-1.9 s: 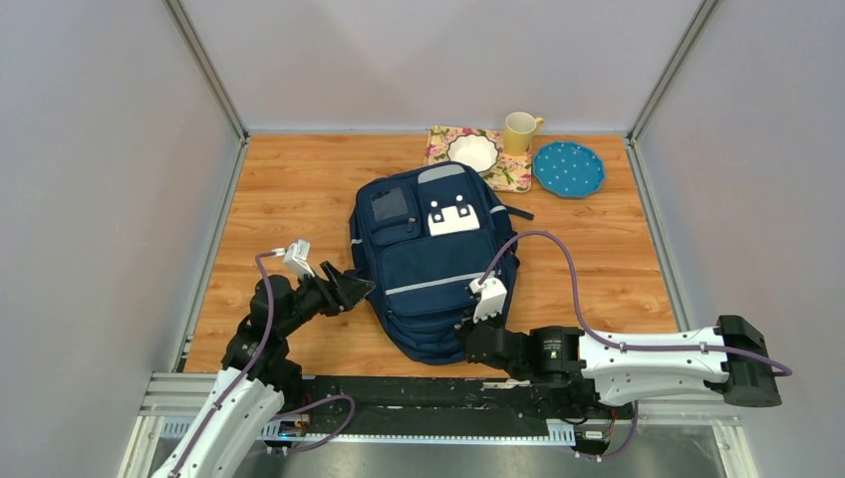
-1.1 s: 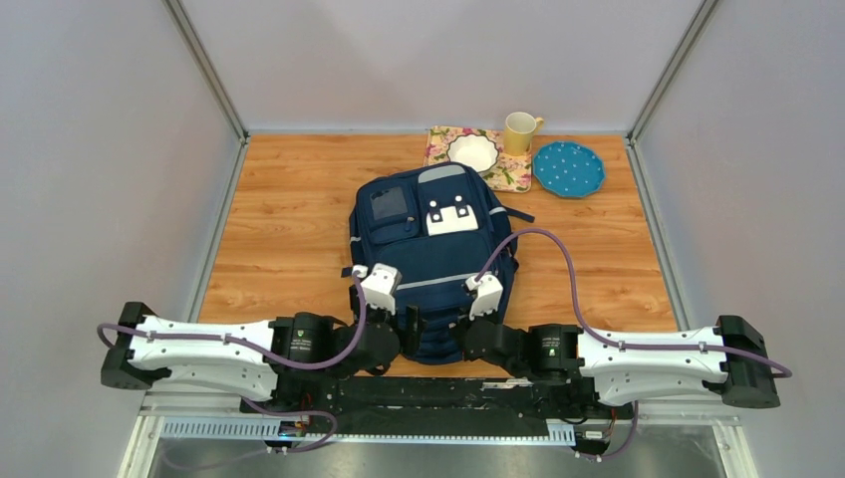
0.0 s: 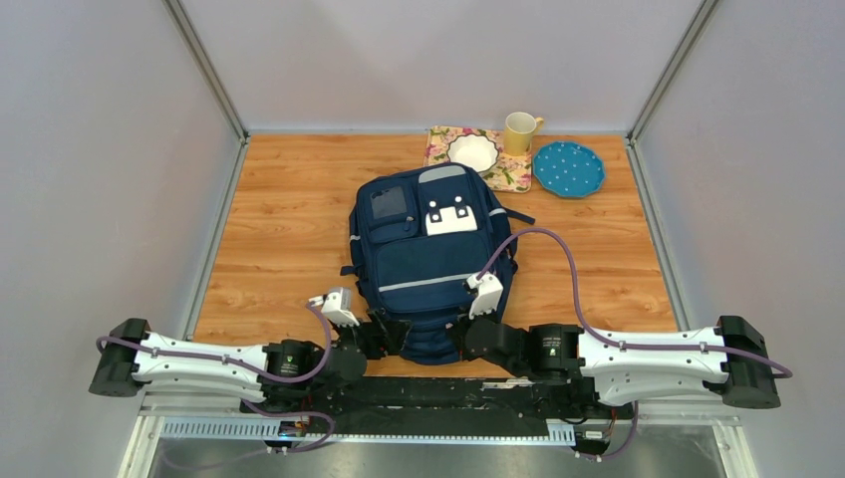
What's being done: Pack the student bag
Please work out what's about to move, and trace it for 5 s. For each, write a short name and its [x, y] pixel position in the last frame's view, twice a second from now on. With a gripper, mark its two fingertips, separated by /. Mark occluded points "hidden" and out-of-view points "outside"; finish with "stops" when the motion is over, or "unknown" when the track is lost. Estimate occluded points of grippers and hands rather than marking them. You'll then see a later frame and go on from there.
navy blue backpack: [433, 261] [433, 261] [429, 263] [423, 264] [420, 265] [420, 264] [420, 263] [420, 263] [414, 266] [405, 271] [406, 268]
robot's left gripper: [384, 322]/[409, 320] [395, 318]/[406, 315] [395, 309]/[395, 309] [352, 304]/[378, 304] [375, 276]/[399, 299] [427, 317]/[434, 349] [436, 318]/[441, 336] [431, 309]/[437, 322] [416, 318]/[416, 318] [390, 319]/[398, 330] [418, 312]/[431, 341]
robot's right gripper: [448, 332]/[448, 332] [448, 332]/[448, 332] [452, 330]/[452, 330] [455, 326]/[455, 326] [453, 329]/[453, 329] [454, 326]/[454, 326] [455, 324]/[455, 324] [455, 326]/[455, 326] [457, 321]/[457, 321] [459, 314]/[459, 314] [460, 312]/[460, 312]

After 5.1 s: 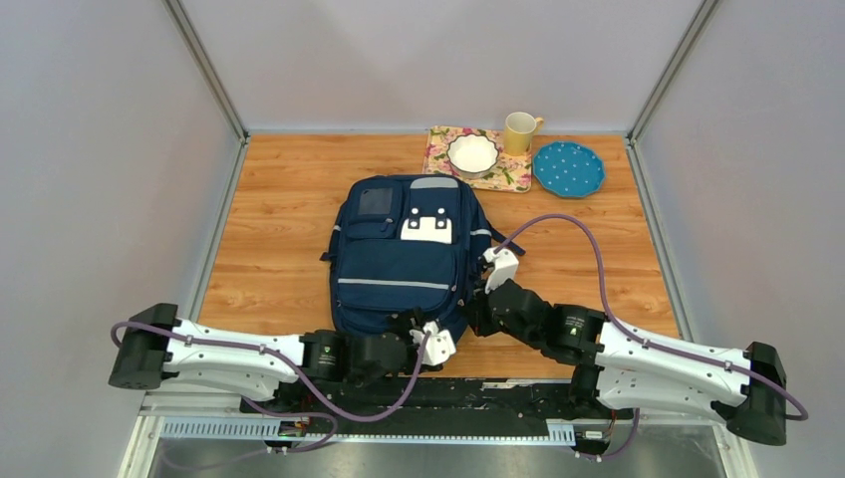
robot's left gripper: [422, 312]/[434, 342] [435, 312]/[438, 320] [422, 316]/[422, 316] [399, 324]/[399, 324] [402, 324]/[402, 324] [403, 324]/[403, 324] [402, 325]/[402, 325] [413, 308]/[430, 339] [346, 255]/[376, 268] [301, 260]/[329, 255] [345, 287]/[360, 282]
robot's right gripper: [461, 311]/[461, 311] [467, 312]/[467, 312] [461, 312]/[461, 312] [454, 296]/[454, 296] [463, 278]/[463, 278] [465, 265]/[465, 265] [472, 252]/[488, 254] [484, 262]/[505, 268] [442, 293]/[463, 299] [435, 276]/[461, 284] [442, 269]/[469, 277]

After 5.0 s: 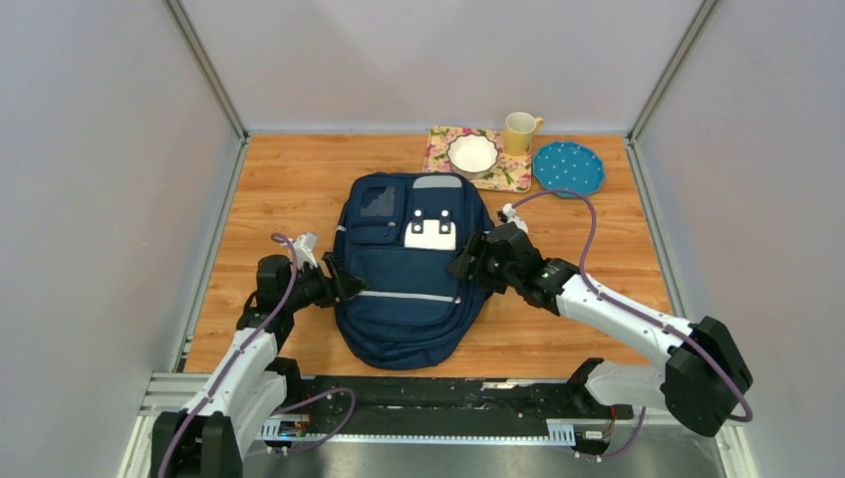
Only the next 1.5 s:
robot's left gripper: [352, 288]/[367, 284] [368, 291]/[385, 289] [328, 277]/[355, 278] [301, 251]/[330, 245]
robot's right gripper: [448, 267]/[474, 277] [468, 266]/[493, 275] [511, 244]/[546, 250] [518, 238]/[559, 241]

